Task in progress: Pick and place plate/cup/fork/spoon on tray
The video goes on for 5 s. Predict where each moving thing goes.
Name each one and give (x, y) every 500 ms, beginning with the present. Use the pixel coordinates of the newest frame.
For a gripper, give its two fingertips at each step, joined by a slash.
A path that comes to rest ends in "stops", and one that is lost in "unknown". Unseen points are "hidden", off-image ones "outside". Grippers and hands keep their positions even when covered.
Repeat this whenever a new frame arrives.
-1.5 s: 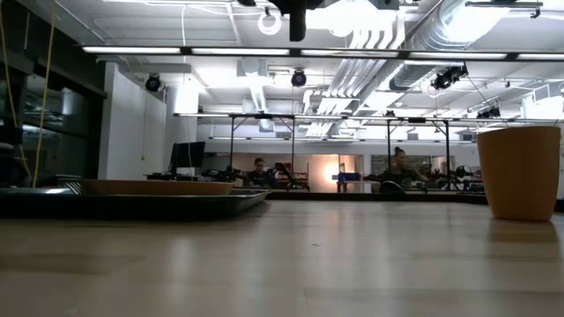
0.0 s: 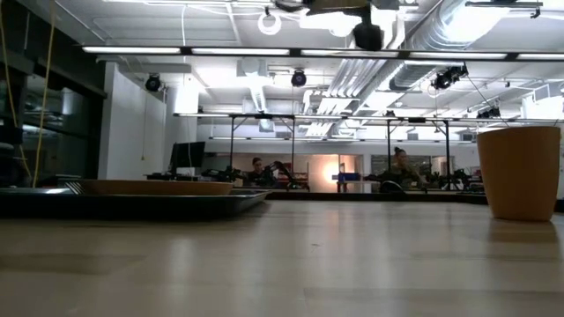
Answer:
metal spoon with wooden handle: (324, 4) (245, 73) (166, 143) (126, 171) (116, 182) (119, 190) hidden hidden hidden hidden hidden
right gripper: (306, 12)/(310, 11) (233, 82)/(237, 81) (160, 152)/(164, 151) (124, 182)/(129, 180) (118, 191)/(123, 189) (118, 197)/(122, 195) (117, 200)/(127, 196) (122, 185)/(136, 187) (127, 177)/(142, 182) stops

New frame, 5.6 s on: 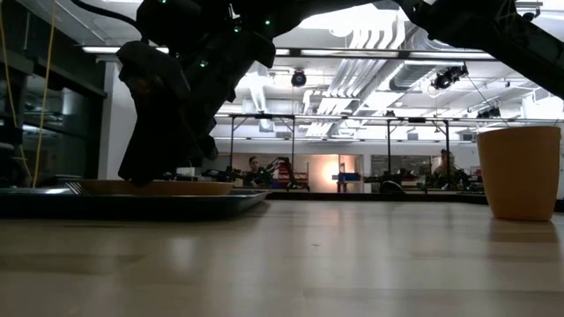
right gripper: (122, 178)/(138, 185) (172, 196)/(180, 195) (202, 160)/(211, 161) (266, 159)/(271, 159) (338, 118)/(344, 119) (290, 27)/(293, 42) (208, 2)/(212, 3) (211, 11)/(214, 13) stops

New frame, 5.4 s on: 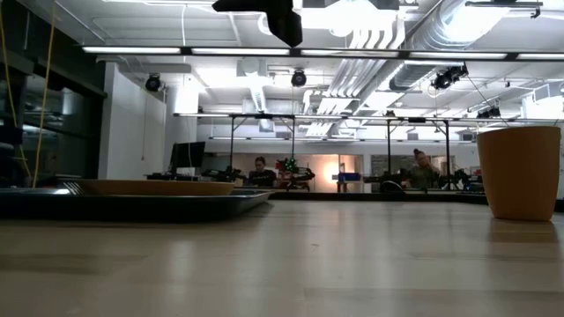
metal spoon with wooden handle: hidden hidden hidden hidden hidden (118, 193) (121, 173) (126, 170) (126, 170) (135, 174) (188, 196)
right gripper: (212, 4)/(216, 10) (194, 4)/(203, 28) (154, 109)/(169, 122) (143, 192)/(159, 190) (173, 203)/(185, 199) (183, 200)/(189, 198) (181, 151)/(186, 152) (184, 145)/(189, 147) (184, 145)/(189, 147) (187, 135)/(192, 137) (225, 111)/(230, 112)

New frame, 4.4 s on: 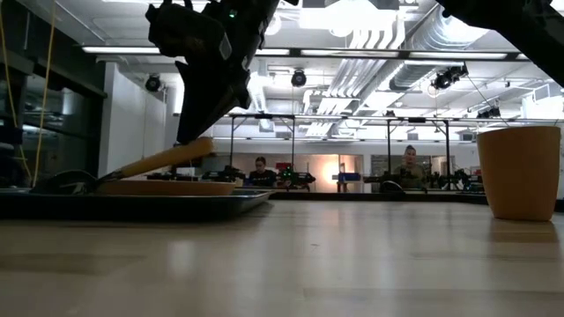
metal spoon with wooden handle: (123, 169) (187, 195) (192, 196) (192, 196) (191, 196) (186, 197) (180, 197) (167, 198) hidden hidden hidden
right gripper: (180, 143)/(185, 144) (215, 107)/(219, 107) (264, 132)/(269, 133) (292, 178)/(297, 178) (288, 193)/(293, 193) (280, 196)/(284, 196) (273, 197)/(278, 196) (259, 197)/(264, 196) (230, 191)/(235, 190) (212, 198)/(225, 195) (216, 203)/(226, 200)

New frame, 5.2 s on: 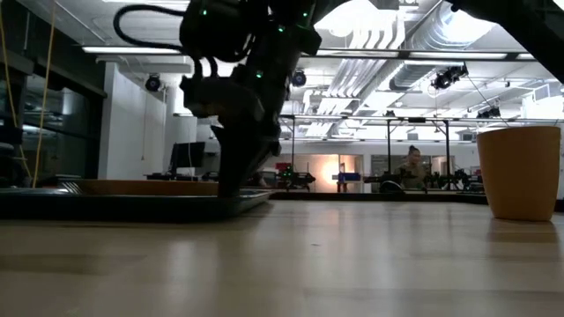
orange cup: (520, 173) (520, 173) (520, 173) (520, 173) (520, 173) (520, 173) (520, 173) (520, 173) (446, 139) (313, 80) (232, 94)
right gripper: (221, 202)/(227, 200) (210, 200)/(216, 198) (209, 196)/(215, 195) (216, 186)/(221, 186) (225, 170)/(230, 170) (254, 158)/(260, 158) (366, 160)/(372, 158) (477, 161)/(485, 159) (457, 126)/(464, 125) (329, 70)/(335, 73) (247, 87)/(253, 91)

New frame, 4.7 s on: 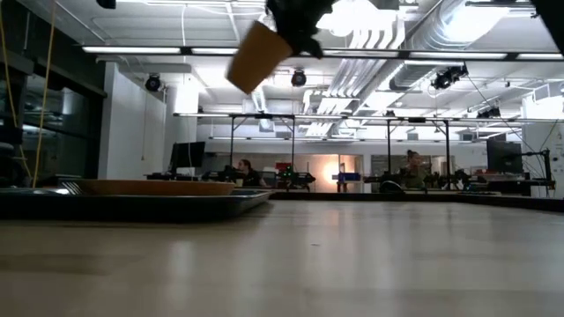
orange cup: (257, 56) (216, 120) (240, 141) (246, 111) (231, 104) (221, 95) (216, 90) (212, 85) (206, 78) (199, 70) (210, 83)
right gripper: (272, 49)/(278, 54) (231, 112)/(236, 115) (253, 131)/(258, 134) (258, 101)/(264, 104) (245, 94)/(250, 97) (236, 86)/(241, 90) (232, 82)/(237, 85) (227, 77)/(232, 81) (223, 72)/(227, 76) (219, 65)/(223, 70) (224, 76)/(228, 79)
left gripper: outside outside outside (187, 39)/(203, 29) (194, 79)/(216, 67) (195, 82)/(218, 70) (194, 75)/(217, 66) (192, 68)/(216, 62) (191, 62)/(213, 56) (190, 55)/(207, 45) (200, 66)/(219, 54)

